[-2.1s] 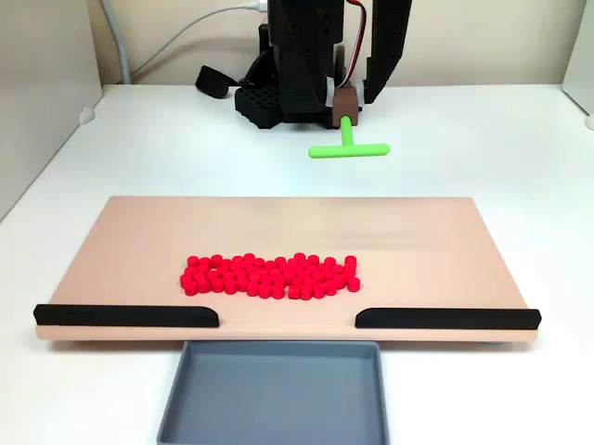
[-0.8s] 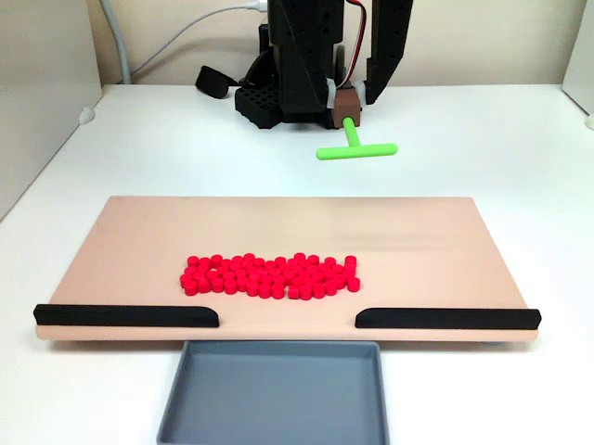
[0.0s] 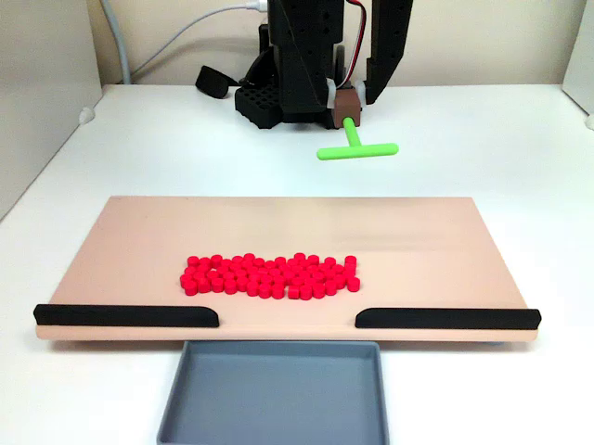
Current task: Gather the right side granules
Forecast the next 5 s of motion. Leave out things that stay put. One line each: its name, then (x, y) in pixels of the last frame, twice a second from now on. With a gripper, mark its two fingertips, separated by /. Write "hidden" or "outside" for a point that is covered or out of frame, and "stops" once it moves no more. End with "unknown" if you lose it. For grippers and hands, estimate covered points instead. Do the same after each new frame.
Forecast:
green T-shaped rake with brown handle: (353, 126) (349, 131) (343, 136) (268, 129) (188, 137) (142, 163) (124, 197) (130, 228) (142, 240) (143, 246) (146, 251)
gripper: (328, 103)/(343, 104) (330, 108)/(345, 108) (317, 109)/(332, 108) (223, 109)/(236, 106) (154, 125)/(162, 118) (85, 145)/(95, 138) (78, 190)/(88, 183) (81, 210)/(91, 202) (92, 230)/(102, 222) (96, 242)/(105, 234) (102, 245)/(111, 237)

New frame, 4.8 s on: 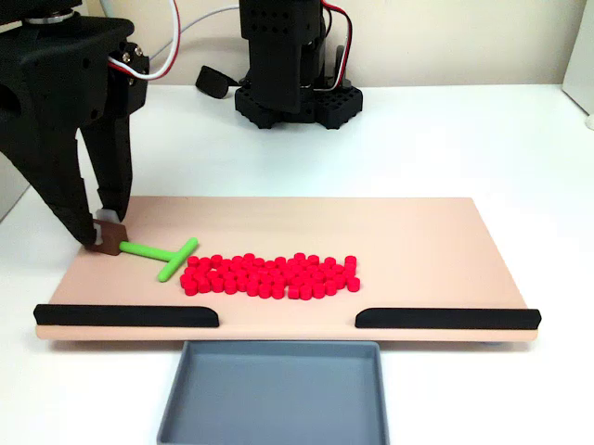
green T-shaped rake with brown handle: (141, 249) (151, 253) (155, 256) (161, 261) (162, 254) (153, 228) (188, 205) (272, 189) (303, 178) (293, 172) (290, 164)
gripper: (95, 243)/(104, 235) (106, 247)/(115, 239) (110, 250)/(118, 242) (116, 259)/(124, 250) (128, 264)/(136, 255) (123, 251)/(131, 242) (125, 183)/(140, 179) (239, 162)/(255, 161) (292, 150)/(306, 150) (275, 143)/(290, 143) (281, 131)/(295, 131)

